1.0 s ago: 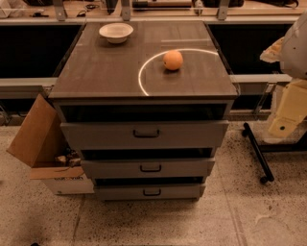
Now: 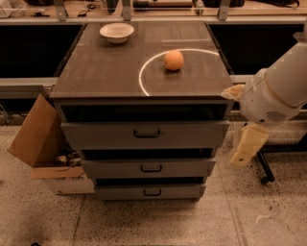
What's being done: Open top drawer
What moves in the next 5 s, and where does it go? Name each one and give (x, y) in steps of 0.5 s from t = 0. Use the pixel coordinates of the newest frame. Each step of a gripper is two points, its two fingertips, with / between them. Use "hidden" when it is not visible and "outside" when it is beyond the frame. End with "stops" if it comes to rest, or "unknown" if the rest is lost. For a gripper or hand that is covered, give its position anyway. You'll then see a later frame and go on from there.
grey top drawer: (145, 128) (145, 128) (145, 128) (145, 128) (145, 128) (145, 128) (145, 129) (145, 133) (144, 143) (144, 143) (143, 146)
robot gripper: (221, 94)/(229, 166) (200, 109)/(207, 175) (197, 111)/(202, 174) (194, 114)/(197, 172) (192, 114)/(194, 167) (190, 114)/(191, 163) (189, 117)/(188, 157) (189, 126)/(188, 153) (192, 145)/(192, 158) (193, 146)/(193, 158) (194, 151)/(192, 164)

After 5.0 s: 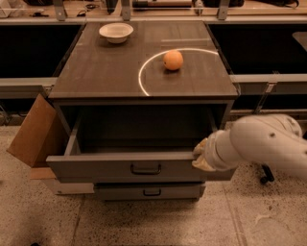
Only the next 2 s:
grey top drawer: (143, 146) (143, 152) (142, 157) (142, 157) (142, 159)
robot gripper: (194, 151)/(192, 164) (198, 161)/(193, 176) (200, 169)/(195, 185) (201, 169)/(194, 188) (202, 168)/(191, 198)

